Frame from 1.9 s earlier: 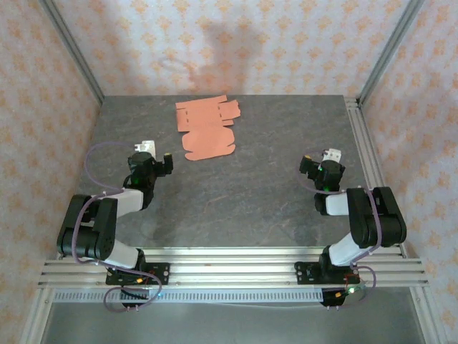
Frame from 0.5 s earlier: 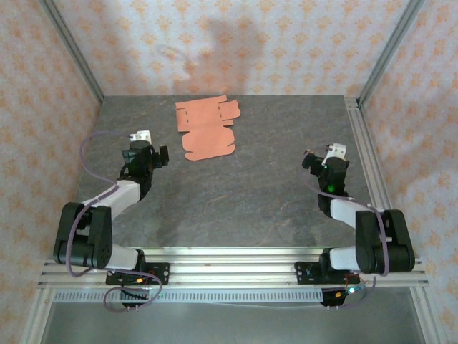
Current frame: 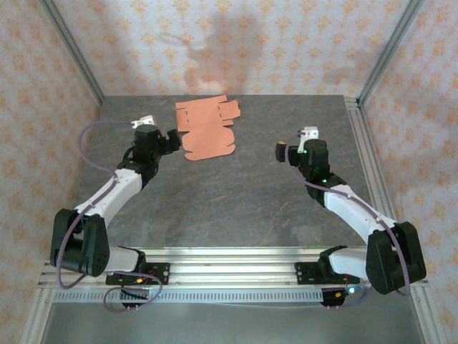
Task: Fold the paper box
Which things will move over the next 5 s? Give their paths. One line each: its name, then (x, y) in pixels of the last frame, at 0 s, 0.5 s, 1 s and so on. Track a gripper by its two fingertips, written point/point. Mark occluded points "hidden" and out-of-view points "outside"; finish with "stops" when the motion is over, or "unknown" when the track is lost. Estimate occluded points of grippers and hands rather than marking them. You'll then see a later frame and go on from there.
orange paper box blank: (208, 128) (208, 128) (208, 130) (208, 132) (205, 144) (203, 152) (203, 152) (203, 152) (205, 163) (209, 176) (212, 186)
robot's left gripper: (147, 140)/(172, 133) (186, 127)/(209, 120) (206, 134)/(226, 125) (212, 145)/(231, 133) (201, 164)/(221, 152) (178, 184)/(200, 172) (160, 182)/(181, 168) (152, 183)/(174, 170) (150, 184)/(174, 171) (171, 177)/(191, 164) (199, 176)/(215, 167)
robot's right gripper: (283, 143)/(308, 143) (275, 151)/(300, 151) (276, 156)/(301, 156) (278, 154)/(304, 155) (279, 152)/(303, 154) (265, 143)/(283, 151) (247, 147)/(256, 154) (239, 140)/(243, 145) (239, 141)/(240, 141) (260, 162)/(260, 162) (255, 174)/(268, 180)

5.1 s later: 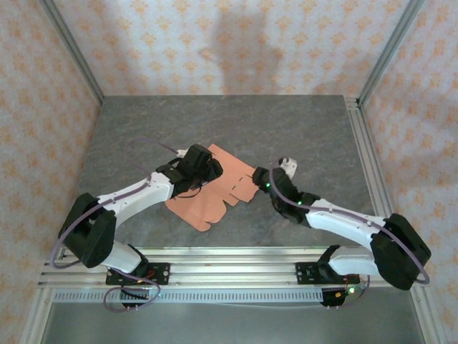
robot's left gripper: (202, 177)/(217, 169) (206, 184)/(219, 176) (206, 181)/(217, 174) (207, 181)/(218, 174) (207, 181)/(218, 174) (207, 181)/(219, 174) (207, 181)/(218, 175) (206, 182)/(218, 176) stops
robot's right gripper: (259, 171)/(273, 176) (245, 157)/(258, 159) (236, 156)/(246, 156) (232, 162)/(240, 162) (236, 154)/(245, 155) (240, 158)/(241, 158) (237, 158)/(241, 158) (237, 157)/(240, 156) (238, 162)/(240, 161) (238, 164)/(241, 163) (239, 166)/(239, 166)

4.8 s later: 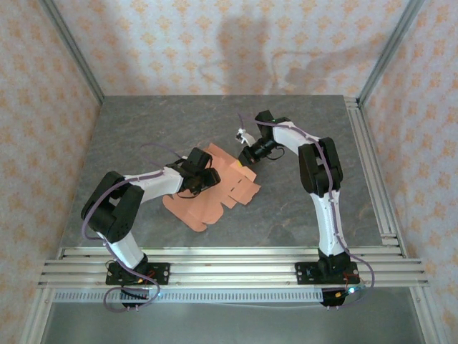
robot's left gripper: (203, 185)/(215, 179) (196, 176)/(214, 167) (197, 149)/(215, 137) (211, 132)/(230, 127) (217, 133)/(237, 132) (217, 141)/(234, 140) (221, 148)/(232, 147) (228, 148)/(229, 148) (227, 148)/(230, 147) (209, 153)/(225, 150) (180, 157)/(194, 151)

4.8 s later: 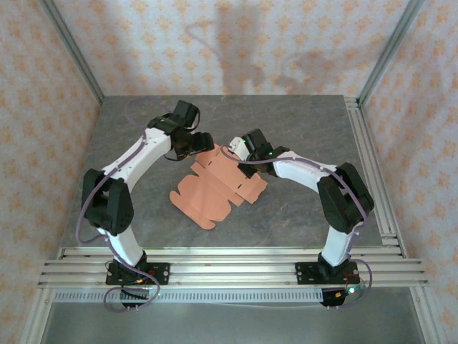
robot's left gripper: (191, 153)/(209, 147) (180, 161)/(195, 155) (189, 173)/(204, 166) (194, 168)/(208, 162) (203, 176)/(217, 172) (201, 174)/(217, 170) (203, 180)/(217, 177) (209, 188)/(216, 185) (209, 187)/(216, 184) (197, 175)/(215, 169) (177, 143)/(195, 133)
robot's right gripper: (243, 162)/(244, 162) (243, 164)/(243, 164) (242, 164)/(243, 164) (241, 164)/(241, 164) (241, 165)/(241, 165) (242, 164)/(242, 164) (247, 169)/(247, 169) (249, 176)/(253, 175) (251, 174)/(251, 174) (250, 171)/(251, 171) (251, 163)/(251, 162)

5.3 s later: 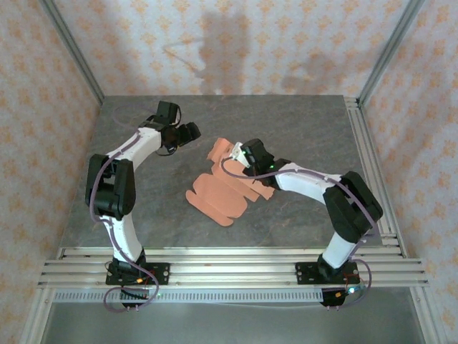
orange paper box blank: (229, 183) (236, 182) (238, 182) (239, 182) (238, 183) (238, 183) (238, 184) (237, 185) (235, 185) stops
robot's left gripper: (179, 144)/(196, 135) (183, 148)/(198, 141) (194, 146)/(205, 142) (200, 150)/(211, 147) (206, 158)/(218, 156) (202, 161)/(213, 159) (199, 162)/(211, 161) (206, 162)/(216, 163) (210, 164)/(219, 165) (211, 164)/(220, 165) (215, 166)/(222, 167)

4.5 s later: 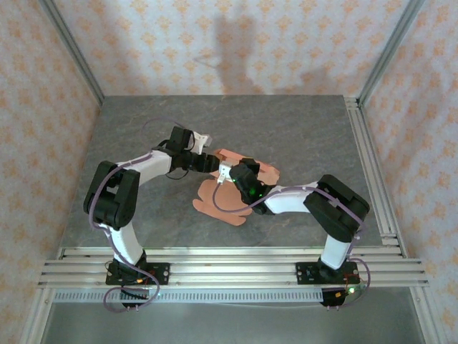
robot's left gripper: (211, 164)/(220, 165) (215, 166)/(222, 167) (213, 166)/(221, 168) (211, 164)/(219, 166) (197, 159)/(205, 159) (197, 153)/(204, 154) (204, 157)/(210, 158) (209, 160)/(215, 161) (210, 162)/(216, 163) (212, 164)/(218, 166) (213, 165)/(218, 167)

